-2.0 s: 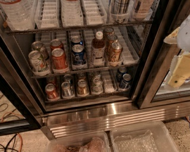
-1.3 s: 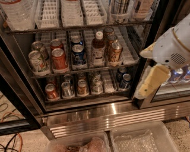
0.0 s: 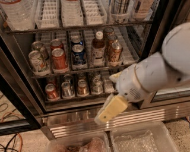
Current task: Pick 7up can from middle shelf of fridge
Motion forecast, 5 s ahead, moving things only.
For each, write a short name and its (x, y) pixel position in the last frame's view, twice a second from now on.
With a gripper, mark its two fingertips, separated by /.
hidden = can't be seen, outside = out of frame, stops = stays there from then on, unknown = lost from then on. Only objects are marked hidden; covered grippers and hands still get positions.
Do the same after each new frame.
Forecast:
gripper with yellow fingers: (110, 77)/(96, 122) (99, 85)/(80, 130) (96, 83)/(76, 126) (89, 80)/(64, 120) (81, 76)/(52, 114) (73, 68)/(39, 104) (71, 66)/(35, 100) (62, 70)/(26, 102) (54, 75)/(17, 105) (52, 76)/(13, 106) (52, 75)/(13, 103)

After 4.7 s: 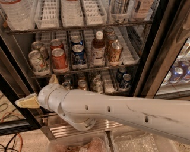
gripper with yellow fingers: (54, 75)/(16, 103) (52, 75)/(13, 103) (51, 75)/(10, 102) (50, 76)/(8, 102) (55, 75)/(12, 96) (58, 73)/(16, 94) (58, 72)/(15, 92) (49, 73)/(22, 84) (44, 71)/(23, 80) (45, 67)/(25, 77) (47, 64)/(28, 73)

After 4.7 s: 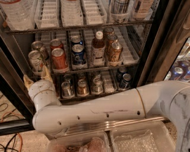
white and green 7up can: (38, 62) (38, 62) (39, 62) (39, 62) (39, 62) (38, 62) (38, 62) (38, 61) (37, 58) (32, 59) (31, 69)
silver-green soda can: (41, 51) (41, 51) (41, 51) (41, 51) (41, 51) (41, 51) (41, 51) (41, 51) (40, 51) (40, 55) (38, 62)
gripper with yellow fingers: (45, 66)/(25, 75) (48, 64)/(29, 73) (49, 61)/(31, 69) (49, 57)/(30, 66) (49, 57)/(30, 65) (48, 57)/(29, 65) (47, 58)/(29, 65) (47, 57)/(29, 64) (46, 54)/(28, 62) (42, 53)/(23, 65) (41, 61)/(21, 75)

